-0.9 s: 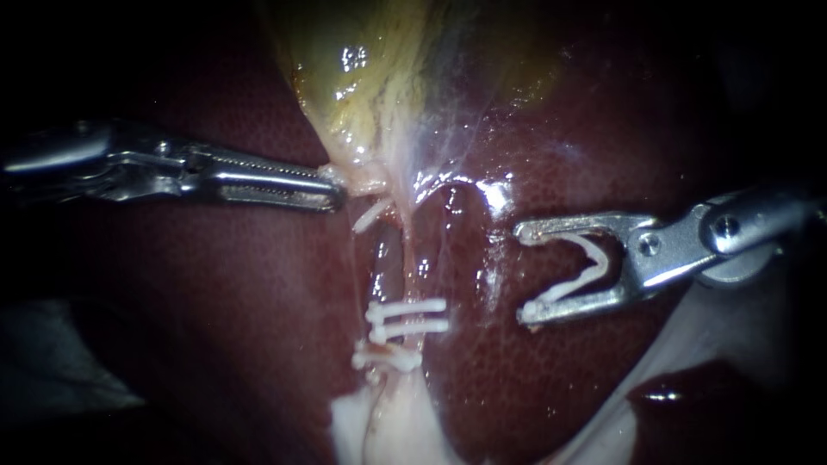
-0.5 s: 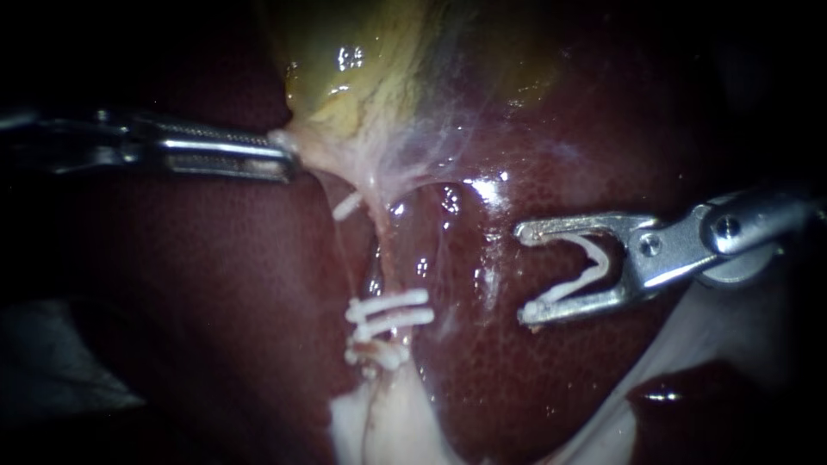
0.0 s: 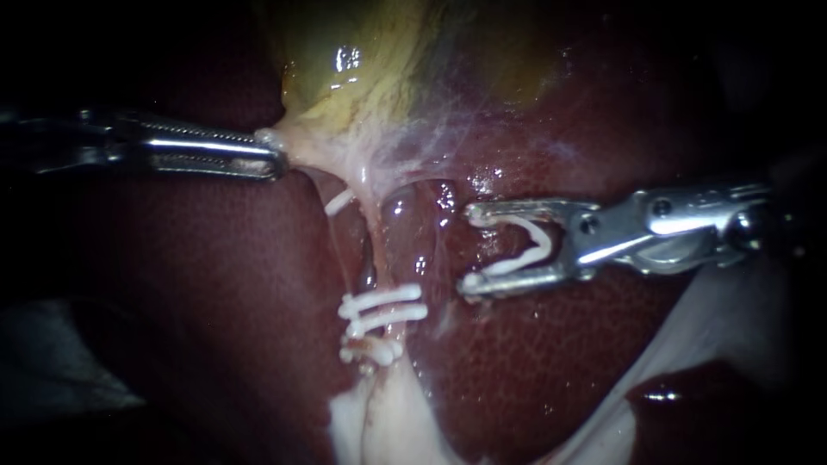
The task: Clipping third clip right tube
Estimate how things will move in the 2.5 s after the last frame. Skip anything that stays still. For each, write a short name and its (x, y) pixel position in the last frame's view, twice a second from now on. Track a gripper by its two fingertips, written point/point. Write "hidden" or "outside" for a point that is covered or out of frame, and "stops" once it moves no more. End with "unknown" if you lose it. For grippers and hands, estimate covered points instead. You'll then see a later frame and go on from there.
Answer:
white surgical clip: (513, 248) (421, 238) (387, 241) (367, 238) (372, 241) (375, 243)
right gripper: (467, 212)/(461, 287) (386, 213)/(372, 270) (344, 218)/(341, 273) (321, 216)/(324, 266) (326, 232)/(328, 264) (328, 242)/(331, 262)

